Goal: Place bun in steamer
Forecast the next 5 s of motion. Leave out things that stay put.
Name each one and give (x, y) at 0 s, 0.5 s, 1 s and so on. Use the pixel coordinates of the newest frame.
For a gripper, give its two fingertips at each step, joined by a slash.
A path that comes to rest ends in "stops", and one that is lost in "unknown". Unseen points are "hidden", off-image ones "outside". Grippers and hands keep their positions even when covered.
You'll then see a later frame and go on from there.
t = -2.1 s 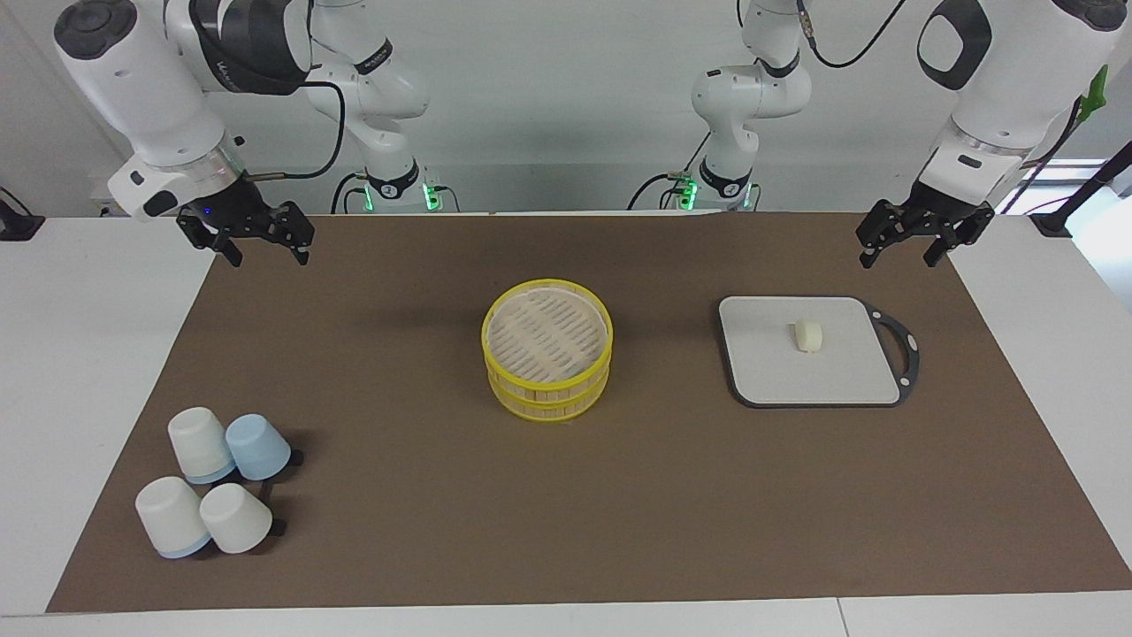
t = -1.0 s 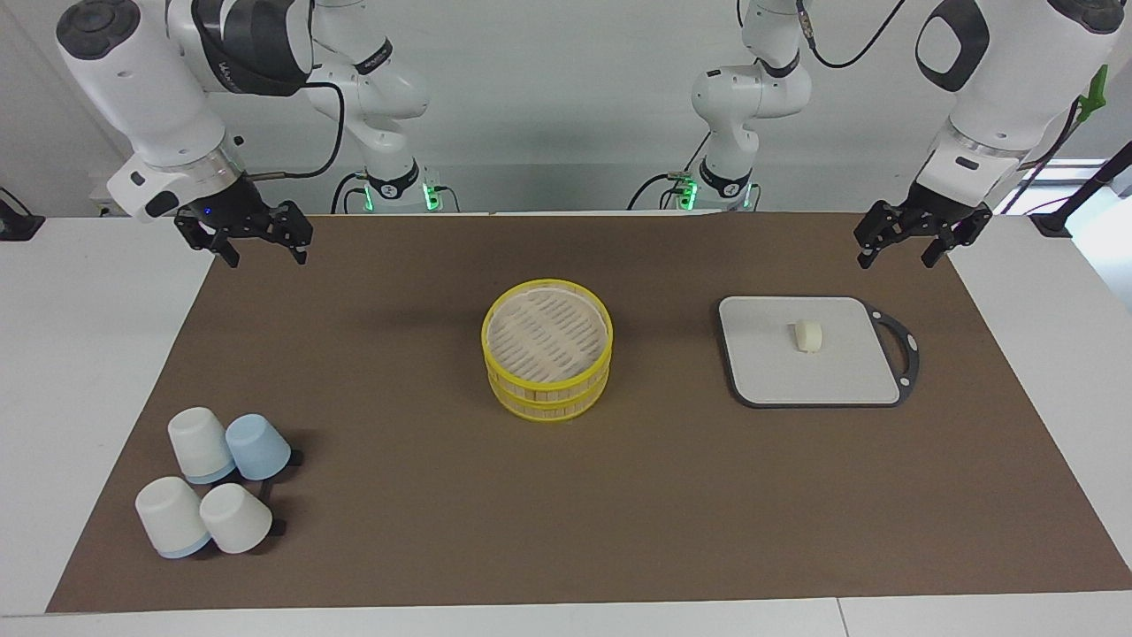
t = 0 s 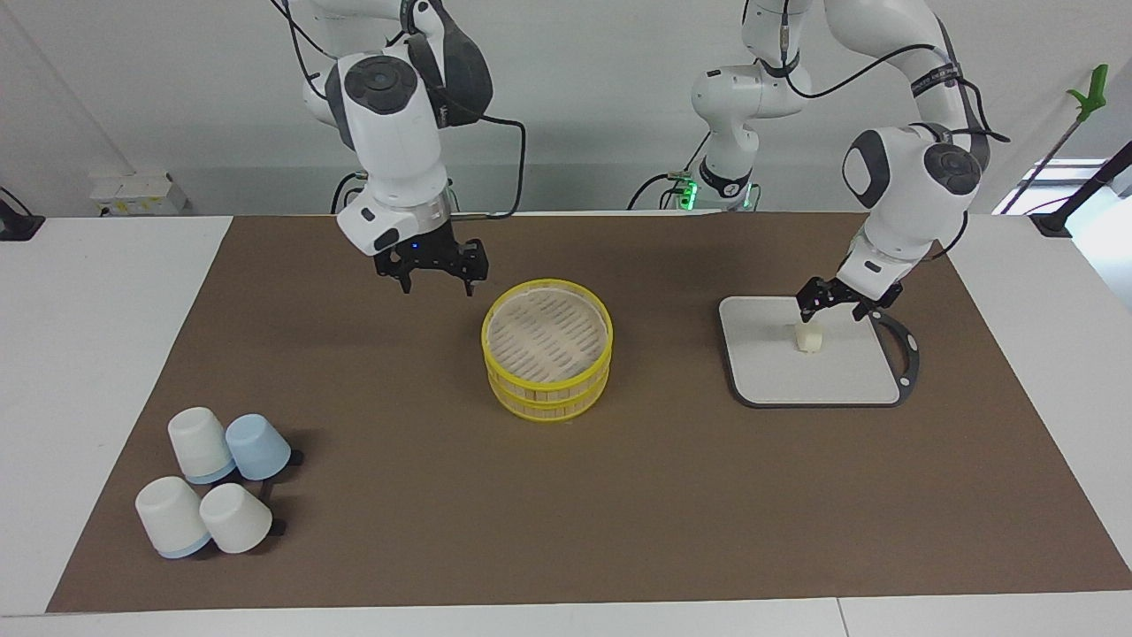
yellow-rimmed steamer lid: (548, 340) (548, 340) (548, 340) (548, 340) (548, 340) (547, 336) (525, 333) (369, 346) (310, 363) (299, 366) (294, 368)
small white bun: (808, 334) (808, 334) (808, 334) (808, 334) (808, 334) (808, 334) (808, 334) (810, 329) (737, 325) (642, 332) (570, 339)
robot's left gripper: (804, 322)/(852, 321) (791, 333)/(837, 331) (791, 338)/(834, 336) (787, 342)/(830, 341) (788, 340)/(829, 338) (792, 339)/(825, 337) (797, 338)/(818, 337) (797, 334)/(819, 331) (717, 325)/(740, 320) (602, 327)/(626, 319) (552, 346)/(575, 338)
robot's right gripper: (422, 292)/(479, 295) (506, 312)/(562, 317) (566, 327)/(619, 334) (590, 329)/(641, 334) (596, 338)/(621, 341) (607, 341)/(612, 341) (562, 339)/(567, 340) (440, 341)/(446, 341) (384, 357)/(390, 357) (373, 360)/(378, 360) (373, 359)/(379, 359)

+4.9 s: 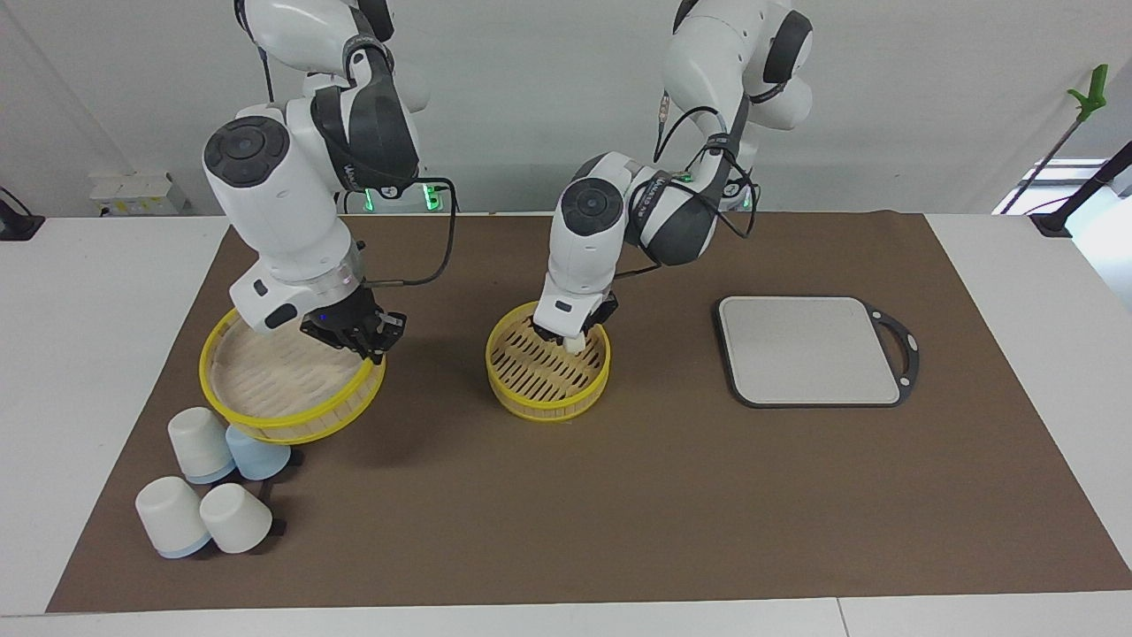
yellow-rimmed steamer lid: (292, 368) (306, 366) (308, 366) (308, 368) (384, 362) (480, 348) (524, 336) (544, 338) stops
small white bun: (573, 338) (554, 348) (555, 352) (554, 352) (554, 352) (554, 352) hidden hidden hidden hidden hidden
robot's left gripper: (556, 344)/(579, 337) (542, 353)/(564, 346) (537, 356)/(562, 348) (536, 354)/(581, 337) (674, 321)/(720, 301) (827, 298)/(876, 287) (855, 293)/(907, 286) (853, 249)/(907, 243) (856, 240)/(911, 234) (837, 246)/(893, 243) (840, 246)/(896, 243)
robot's right gripper: (372, 359)/(378, 360) (382, 356)/(387, 356) (383, 357)/(389, 357) (383, 357)/(389, 357) (445, 359)/(450, 359) (543, 351)/(548, 352) (585, 346)/(589, 347) (604, 350)/(608, 351) stops

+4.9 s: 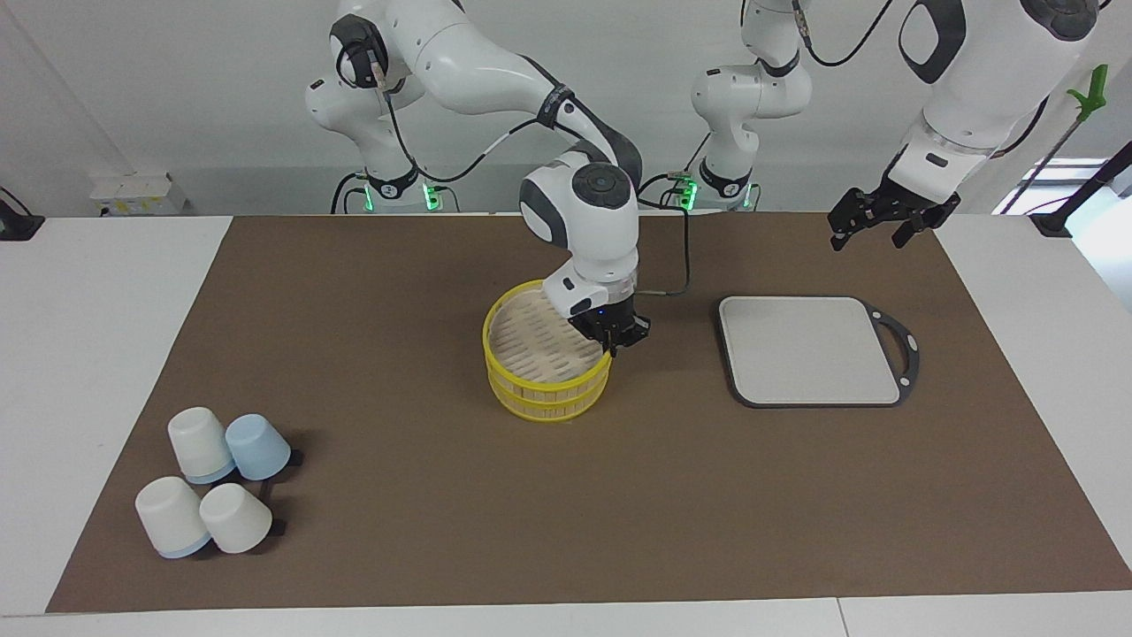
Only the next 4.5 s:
robot's right gripper: (607, 354)/(612, 355) (596, 353)/(619, 357) (542, 341)/(597, 346) (405, 339)/(467, 333) (311, 315)/(375, 306) (269, 284)/(334, 280) (270, 257)/(332, 254) (253, 255)/(316, 254) (249, 255)/(312, 254) (243, 255)/(306, 255)

